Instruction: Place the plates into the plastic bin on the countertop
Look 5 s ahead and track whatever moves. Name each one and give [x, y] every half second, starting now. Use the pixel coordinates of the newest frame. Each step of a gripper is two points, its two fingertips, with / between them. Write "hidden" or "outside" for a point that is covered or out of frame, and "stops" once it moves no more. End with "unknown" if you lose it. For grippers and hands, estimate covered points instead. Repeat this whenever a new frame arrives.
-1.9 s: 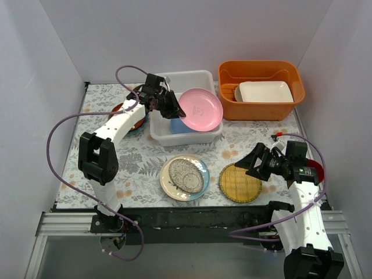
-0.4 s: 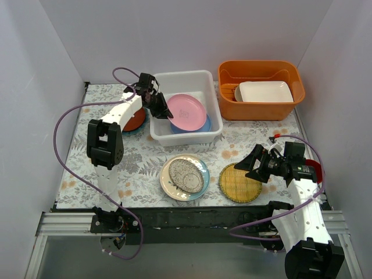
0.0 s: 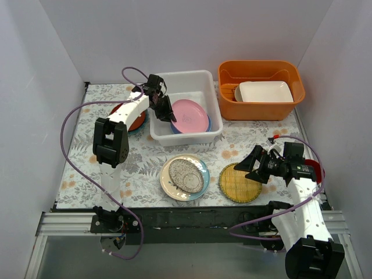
robot's left gripper: [174, 122]/[176, 121] [166, 125]/[179, 121] [162, 119]/[180, 115] [167, 116]/[185, 110] [183, 119]/[200, 113] [190, 134]/[206, 130] [203, 146]/[221, 144] [209, 153]/[227, 152] [215, 157]/[233, 157] [216, 167]/[236, 169] [216, 171]/[235, 174]
robot's right gripper: [235, 167]/[245, 175] [234, 168]/[245, 176] [234, 169]/[245, 177] [234, 169]/[245, 177] [234, 170]/[245, 178] [237, 168]/[250, 177] [243, 169]/[259, 177] [249, 171]/[266, 180] [252, 171]/[268, 182] [249, 176]/[263, 187] [248, 176]/[262, 187]

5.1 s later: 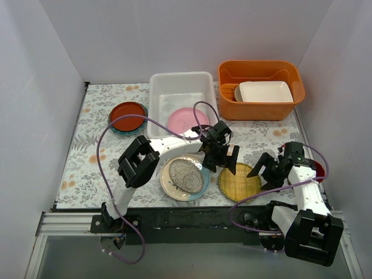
yellow woven plate: [240, 183] [240, 183] [241, 183] [241, 182] [241, 182] [242, 181] [243, 182] [242, 184] [240, 180] [234, 167] [231, 150]
robot's left gripper: [217, 172]/[235, 174] [220, 174]/[238, 176] [223, 176]/[240, 178] [223, 176]/[239, 178] [228, 171]/[242, 173] [234, 178]/[242, 179] [236, 180]/[238, 181] [236, 183]/[237, 183] [235, 181]/[236, 181] [226, 165]/[228, 165] [222, 150]/[224, 150]
robot's right gripper: [248, 176]/[262, 187] [248, 177]/[261, 188] [248, 178]/[262, 189] [248, 177]/[261, 187] [247, 178]/[260, 188] [246, 177]/[259, 187] [245, 177]/[258, 188] [244, 175]/[256, 186] [245, 169]/[257, 179] [247, 161]/[260, 170] [245, 165]/[258, 174]

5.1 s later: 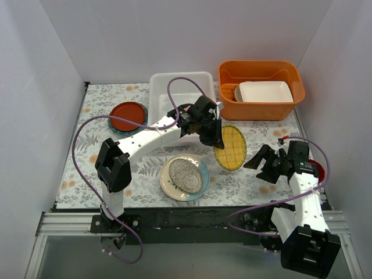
yellow woven plate: [230, 148] [221, 126] [211, 117] [201, 113] [191, 107] [189, 110] [188, 115] [188, 120] [188, 123] stops
robot's left gripper: [222, 147]/[224, 147] [214, 127]/[216, 126] [204, 118]/[206, 118] [197, 118]/[198, 118] [184, 109]/[186, 109] [181, 111]/[182, 110] [182, 118]/[183, 117] [182, 122]/[183, 121] [180, 127]/[183, 125] [173, 128]/[185, 124] [171, 117]/[187, 112]

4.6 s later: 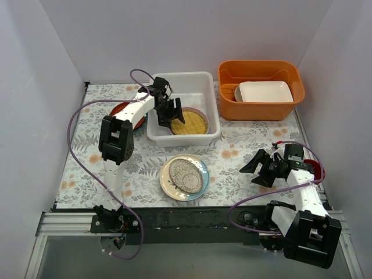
robot's left gripper: [173, 127]/[185, 123] [170, 116]/[187, 111] [170, 112]/[187, 105] [162, 105]/[178, 97] [139, 108]/[154, 96] [119, 120]/[132, 106] [109, 126]/[121, 112] [112, 131]/[121, 121] [114, 127]/[120, 120] [118, 126]/[119, 124] [119, 126]/[119, 125]
robot's right gripper: [241, 170]/[252, 180] [241, 171]/[251, 181] [241, 171]/[252, 180] [241, 169]/[252, 178] [244, 142]/[255, 151] [225, 125]/[236, 133] [200, 113]/[211, 119] [189, 117]/[201, 122] [190, 122]/[202, 127] stops

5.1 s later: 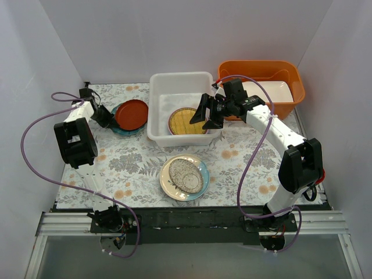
red-brown plate: [131, 115] [131, 111] [127, 107] [123, 99] [123, 90] [128, 90] [150, 90] [165, 94] [179, 99] [183, 105] [186, 111]
robot's left gripper: [119, 126]/[119, 125] [117, 121]/[117, 121] [112, 116]/[112, 116] [108, 109]/[108, 109] [107, 102]/[108, 101] [113, 101]/[114, 100] [133, 99]/[134, 98] [148, 102]/[148, 101] [161, 105]/[162, 104] [165, 109]/[166, 108] [168, 116]/[169, 116]

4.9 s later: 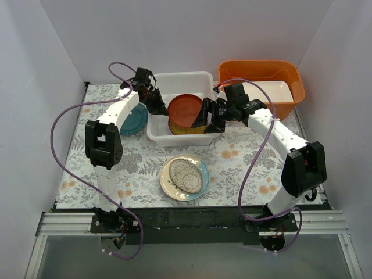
red-brown plate: [186, 110] [186, 116] [186, 121] [186, 123] [184, 124] stops
robot's left gripper: [168, 114]/[169, 114] [168, 120]/[169, 120] [168, 123]/[169, 123] [168, 126]/[169, 126] [165, 123]/[169, 122] [162, 122]/[179, 116] [167, 114]/[184, 107] [166, 108]/[182, 101] [148, 104]/[163, 94] [126, 112]/[139, 99] [113, 121]/[125, 107]

